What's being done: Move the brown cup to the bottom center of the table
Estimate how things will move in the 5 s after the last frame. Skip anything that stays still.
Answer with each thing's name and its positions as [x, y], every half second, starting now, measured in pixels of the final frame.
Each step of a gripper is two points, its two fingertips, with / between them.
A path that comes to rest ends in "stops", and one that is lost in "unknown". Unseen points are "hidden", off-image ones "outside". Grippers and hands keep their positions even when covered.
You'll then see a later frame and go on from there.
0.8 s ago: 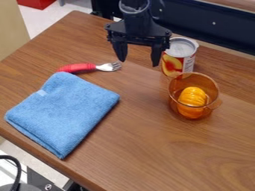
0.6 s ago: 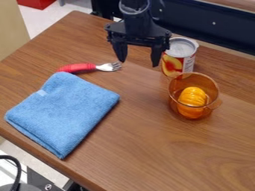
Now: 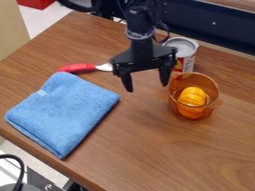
translucent brown cup: [193, 96] [193, 96] [193, 96] [193, 96] [191, 98] [190, 102] [189, 104] [166, 129] [146, 142] [137, 145] [137, 146]
yellow toy croissant: [192, 102] [192, 102] [192, 102] [192, 102] [190, 104] [188, 108] [186, 110] [162, 135] [143, 148] [135, 151] [136, 151]
black robot gripper: [130, 91]/[165, 86] [146, 100]/[179, 92] [149, 106]/[181, 97] [153, 109]/[179, 101] [164, 114]/[174, 110] [163, 114]/[171, 112] [159, 113]/[168, 110] [133, 134]/[142, 134] [113, 146]/[122, 147] [104, 150]/[113, 152] [95, 139]/[123, 142]

